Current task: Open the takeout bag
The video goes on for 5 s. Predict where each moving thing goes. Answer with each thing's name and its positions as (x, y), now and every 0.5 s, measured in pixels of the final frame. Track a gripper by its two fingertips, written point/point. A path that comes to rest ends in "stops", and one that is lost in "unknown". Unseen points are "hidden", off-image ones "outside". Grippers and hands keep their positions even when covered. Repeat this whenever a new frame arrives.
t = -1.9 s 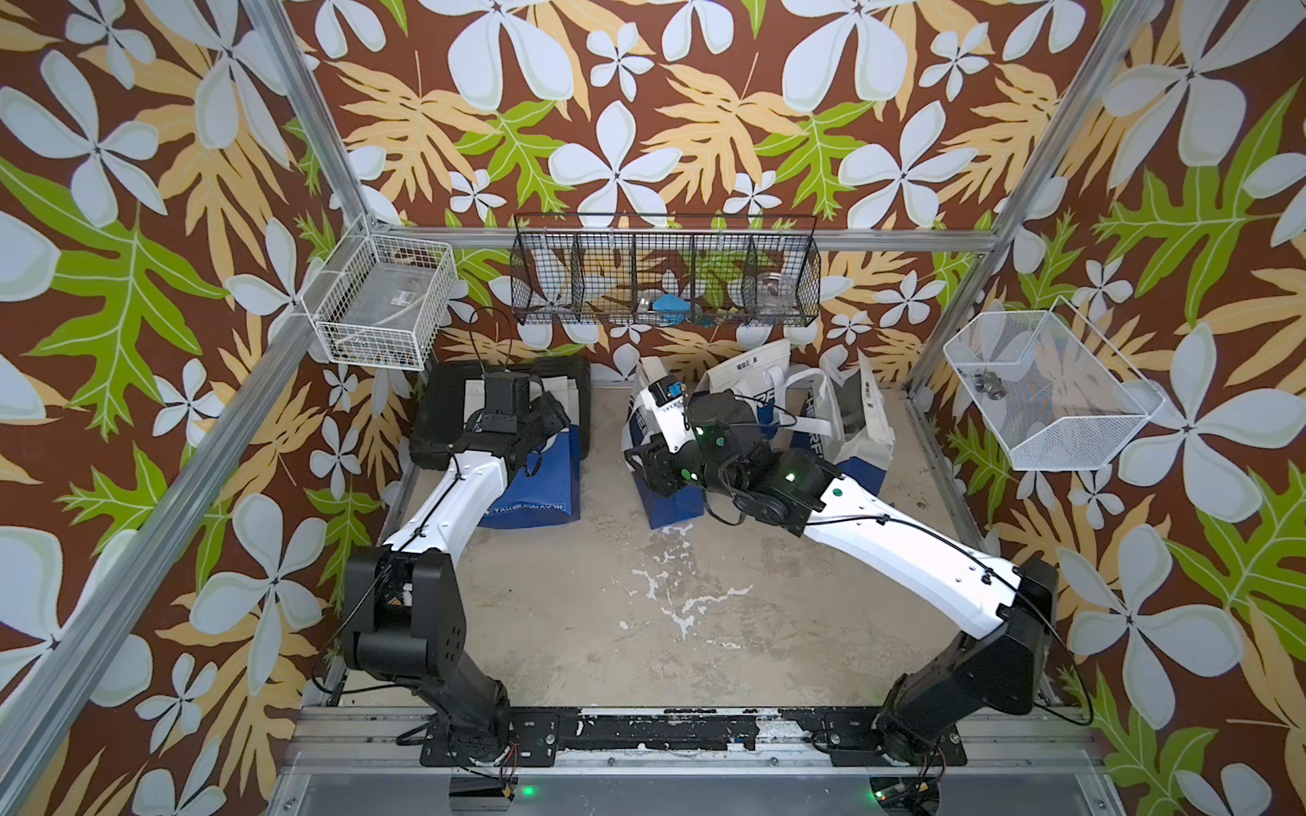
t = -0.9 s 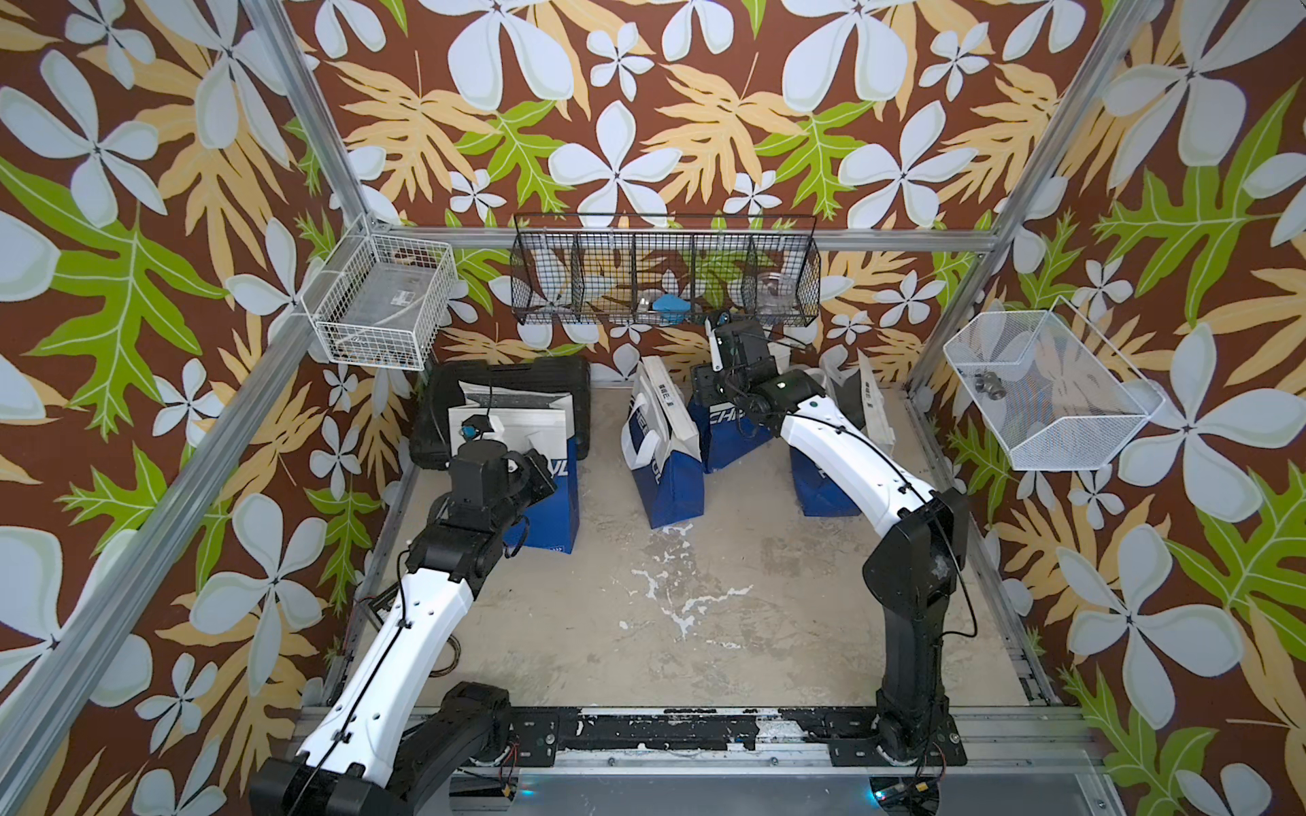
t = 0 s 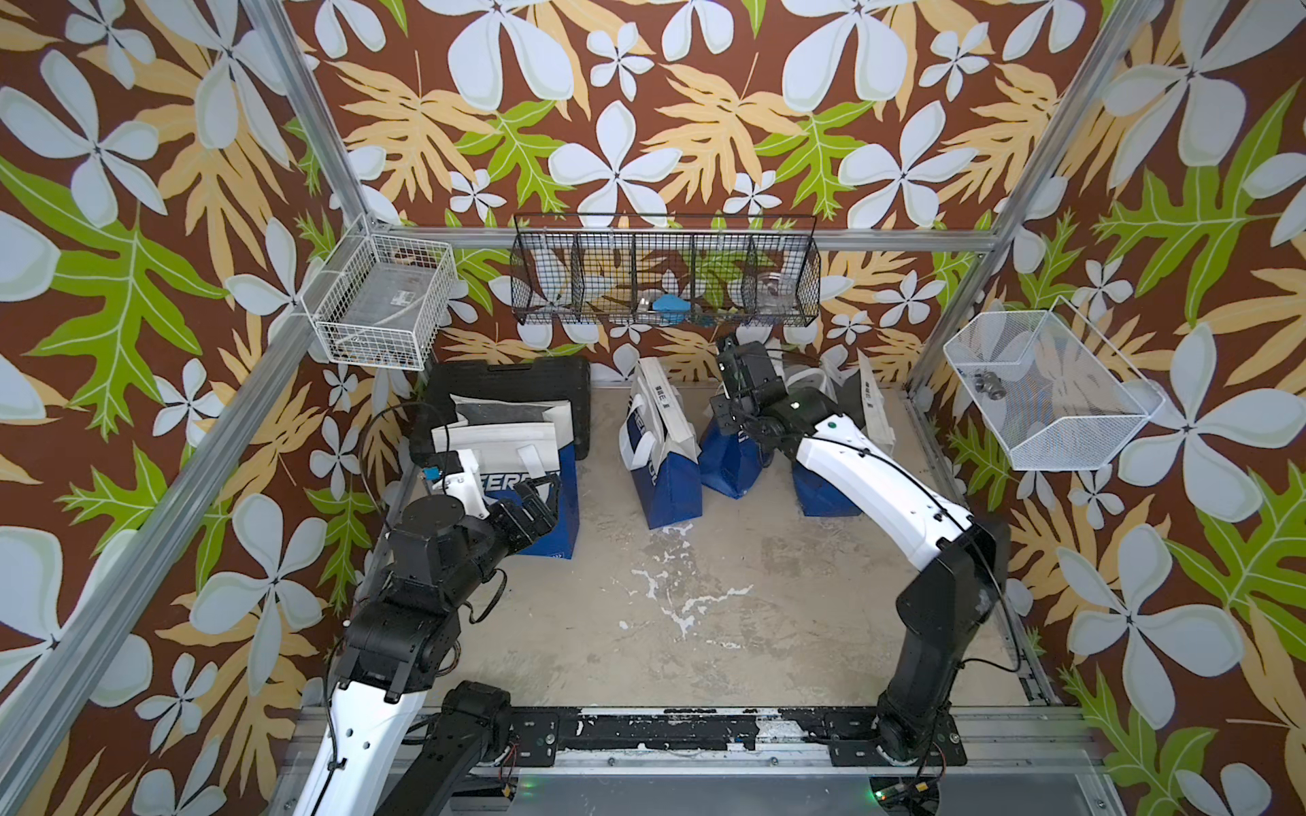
blue and white takeout bag: (743, 435) (761, 510) stops
blue and white takeout bag: (508, 477) (524, 455) (524, 455) (524, 455) (524, 455) (528, 453) (544, 446) (545, 475) (553, 445) stops
robot's left gripper: (516, 502)/(558, 479) (569, 496)/(607, 486) (696, 505)/(744, 513) (522, 415)/(564, 395) (539, 402)/(569, 388) (553, 402)/(565, 396) (536, 389)/(536, 389) (568, 518)/(569, 518) (546, 481)/(588, 467) (537, 473)/(588, 457) (669, 493)/(722, 506)
robot's right gripper: (734, 398)/(735, 398) (747, 514)/(772, 505) (804, 466)/(837, 469) (783, 478)/(808, 472) (784, 486)/(810, 481) (786, 486)/(810, 481) (788, 487)/(812, 482) (775, 508)/(797, 500) (779, 504)/(802, 497) (782, 480)/(816, 476) (769, 468)/(794, 474)

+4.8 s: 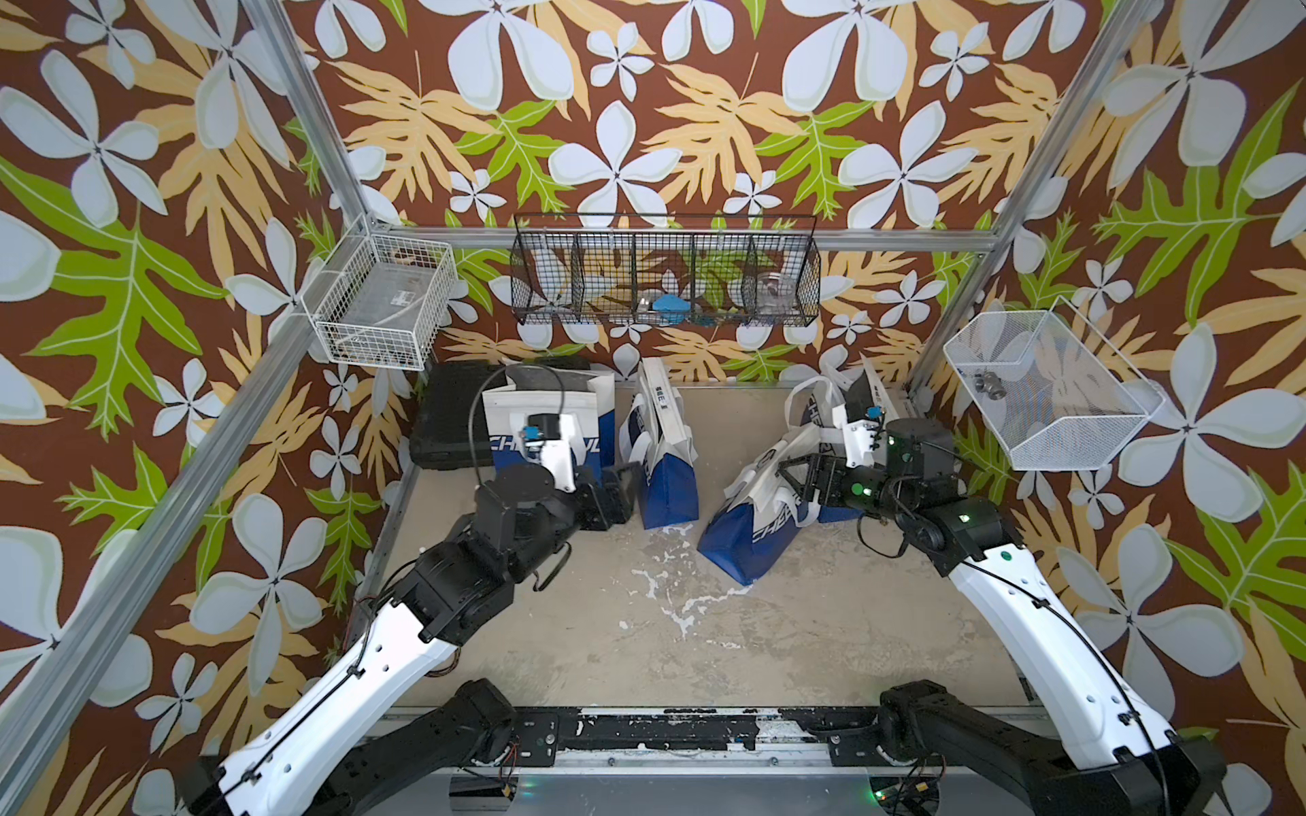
robot's left gripper: (595, 470)/(641, 469) (695, 464)/(746, 470) (734, 468)/(773, 473) (744, 472)/(769, 475) (738, 478)/(763, 481) (738, 501)/(768, 534) (744, 474)/(765, 503) (753, 463)/(765, 478) (720, 404)/(740, 414) (743, 444)/(749, 446) (749, 461)/(749, 461)
robot's right gripper: (780, 467)/(809, 471) (768, 482)/(784, 492) (757, 486)/(764, 495) (765, 471)/(765, 477) (765, 458)/(765, 461) (810, 470)/(816, 478) (805, 502)/(811, 509) (788, 489)/(791, 495) (768, 488)/(768, 494) (766, 485)/(765, 489) (765, 467)/(763, 470)

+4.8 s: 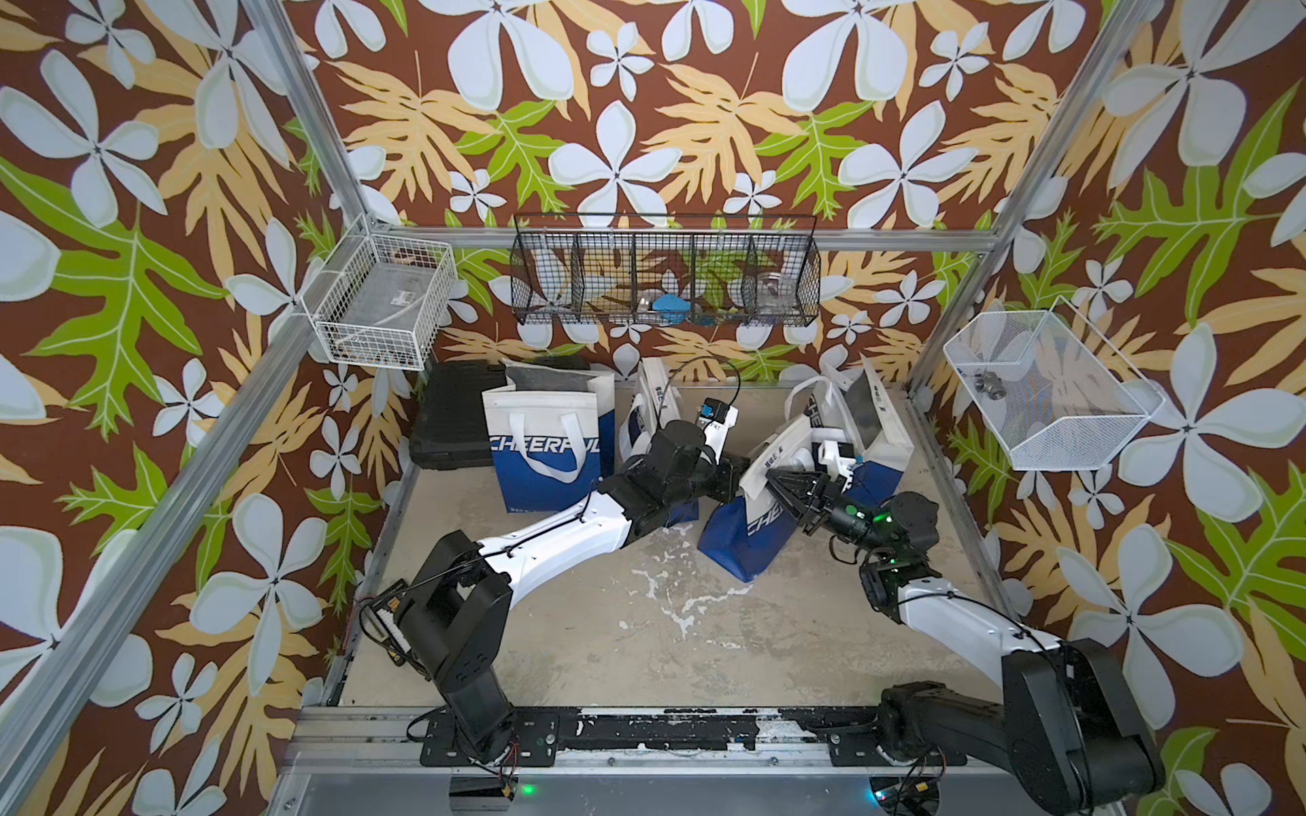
blue and white takeout bag: (759, 502) (761, 494) (753, 492) (753, 502) (770, 515) (753, 530) (736, 538) (738, 539) (737, 540) (729, 545) (724, 552)
robot's left gripper: (748, 461)/(749, 461) (751, 465)/(752, 465) (725, 461)/(748, 470) (707, 526)/(746, 544) (750, 517)/(770, 527) (733, 540)/(735, 541) (677, 540)/(711, 558) (695, 518)/(740, 555) (713, 487)/(748, 510) (731, 494)/(732, 494) (738, 504)/(739, 505)
robot's right gripper: (769, 473)/(765, 479) (759, 462)/(758, 467) (760, 466)/(760, 466) (770, 469)/(770, 470) (772, 477)/(771, 477) (765, 464)/(765, 465) (740, 490)/(740, 491) (743, 493)/(743, 494) (750, 499)/(750, 500) (775, 476)/(795, 481) (742, 519)/(768, 521)

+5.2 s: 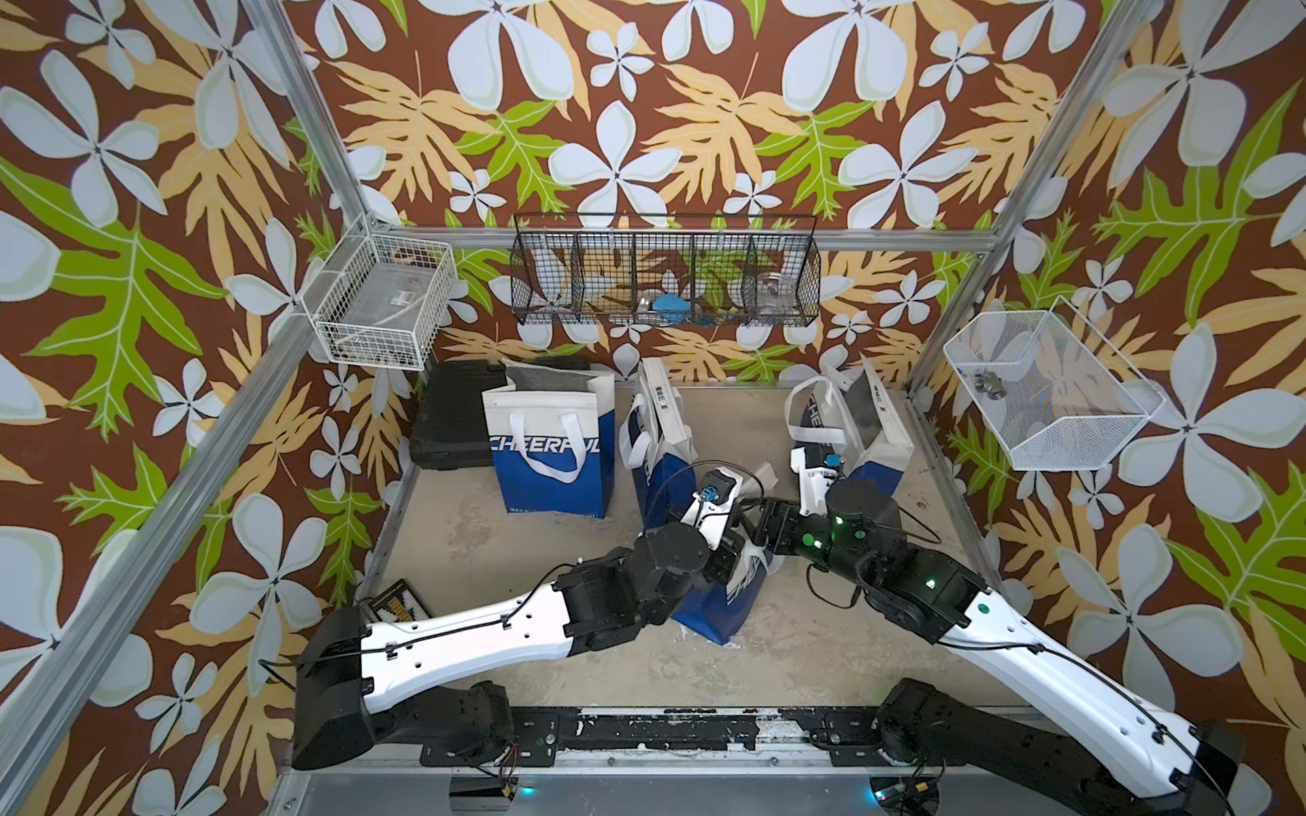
blue and white takeout bag: (722, 555) (723, 554) (710, 552) (708, 565) (714, 571) (719, 571) (720, 567) (710, 572) (708, 579) stops
robot's left gripper: (737, 507)/(738, 507) (735, 512)/(735, 512) (692, 503)/(693, 503) (716, 516)/(717, 516) (720, 526)/(720, 526) (722, 532)/(722, 533) (674, 513)/(675, 513) (698, 508)/(698, 508) (703, 505)/(704, 505) (694, 509)/(695, 509) (685, 505)/(685, 505)
robot's right gripper: (735, 504)/(761, 508) (747, 518)/(748, 518) (786, 532)/(788, 533) (701, 531)/(730, 529) (722, 523)/(748, 530) (722, 534)/(722, 534) (783, 535)/(783, 535) (757, 515)/(787, 512) (749, 506)/(792, 489) (724, 520)/(760, 490) (705, 509)/(735, 471)

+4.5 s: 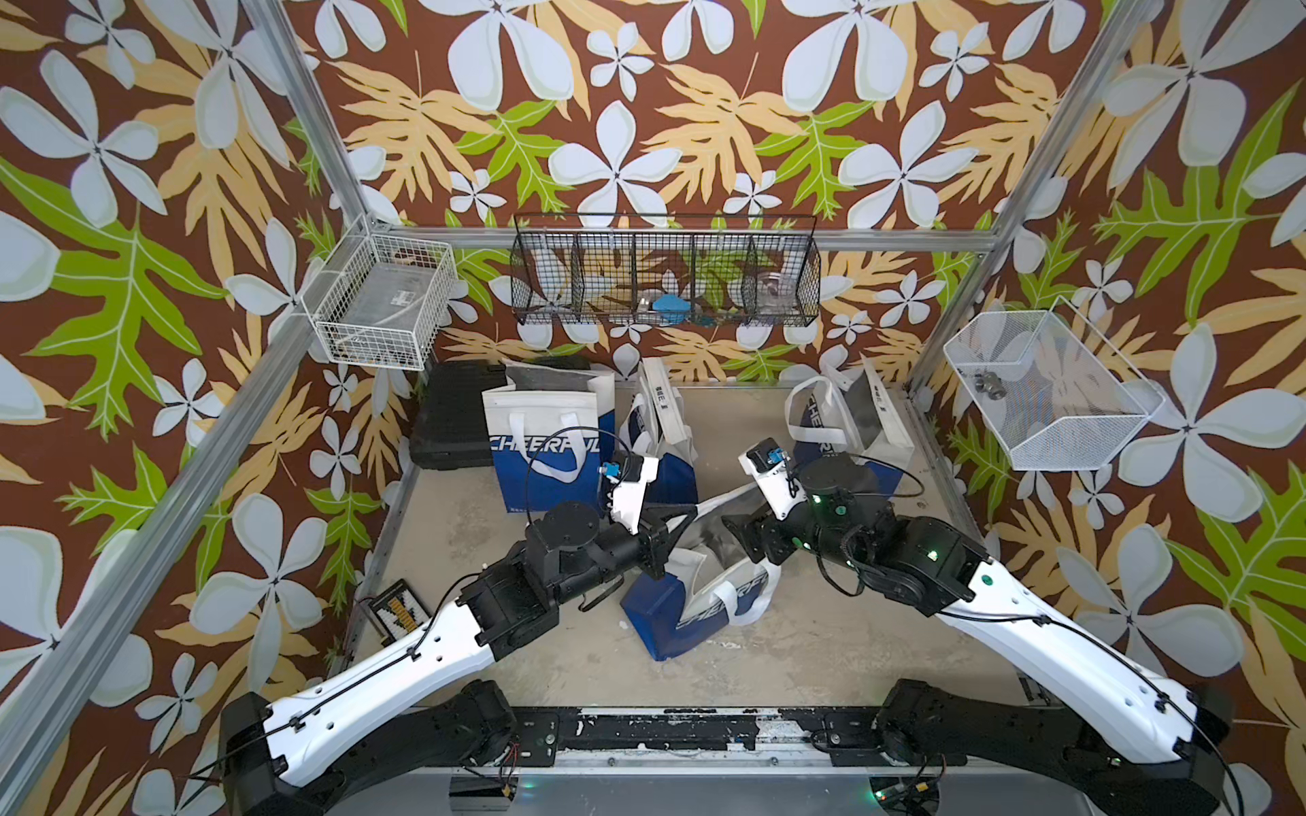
blue and white takeout bag: (702, 577) (701, 578) (699, 579) (690, 573) (697, 566) (722, 541) (754, 508) (767, 490) stops
robot's left gripper: (694, 509)/(695, 509) (685, 505)/(685, 505) (678, 504)/(679, 505) (668, 501)/(668, 501) (616, 444)/(637, 448) (585, 446)/(609, 449) (591, 474)/(612, 477) (589, 480)/(610, 483) (531, 464)/(567, 464) (466, 483)/(519, 467) (426, 528)/(477, 504)
robot's right gripper: (724, 520)/(760, 490) (705, 509)/(735, 471) (688, 509)/(694, 498) (691, 511)/(703, 491) (703, 497)/(703, 496) (766, 469)/(767, 469) (789, 436)/(790, 436) (772, 388)/(809, 385) (809, 436)/(856, 421) (908, 488)/(962, 507) (939, 524)/(995, 564)

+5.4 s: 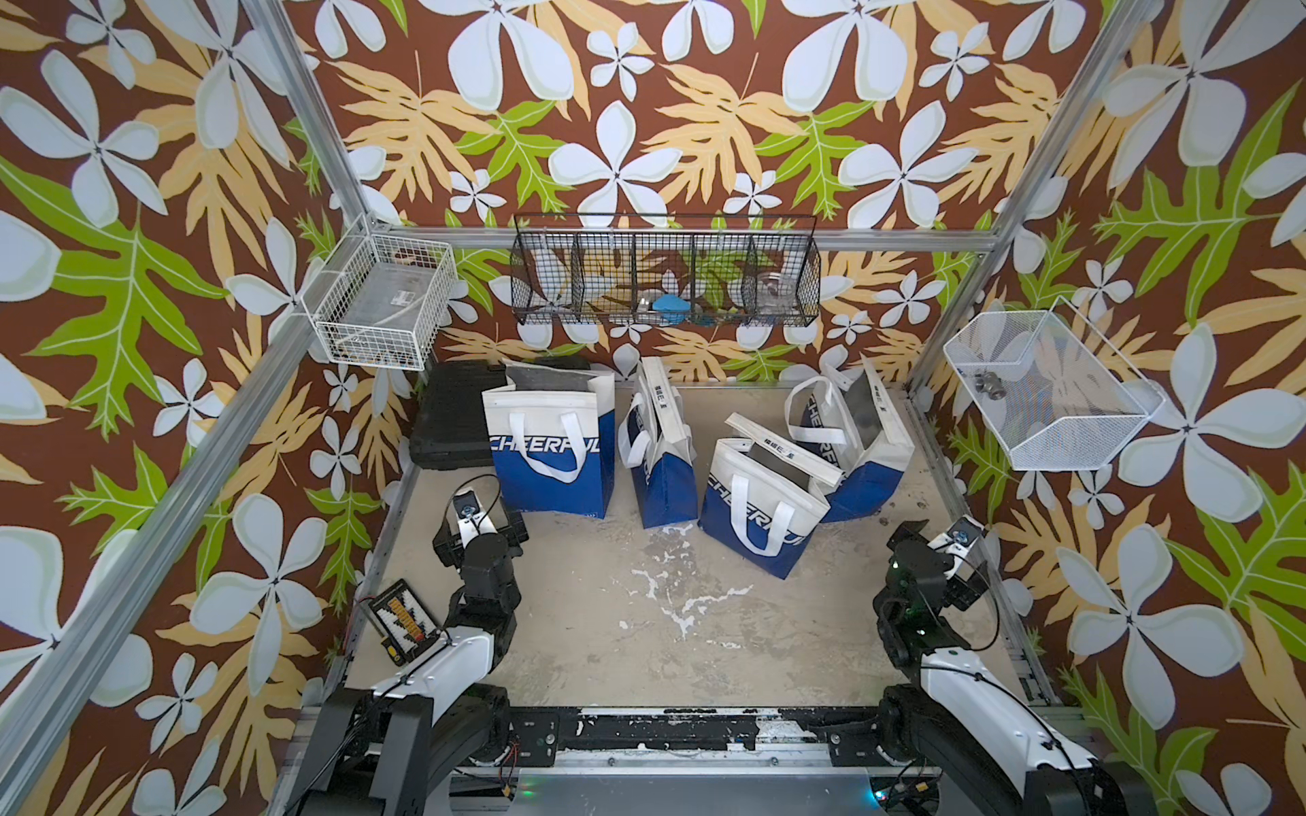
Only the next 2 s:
robot's left gripper: (446, 520)/(498, 501) (473, 481)/(525, 464) (476, 521)/(527, 509) (483, 505)/(534, 495) (481, 505)/(532, 495)
robot's right gripper: (928, 523)/(981, 562) (927, 482)/(986, 519) (905, 532)/(958, 565) (849, 492)/(902, 503) (846, 493)/(899, 503)

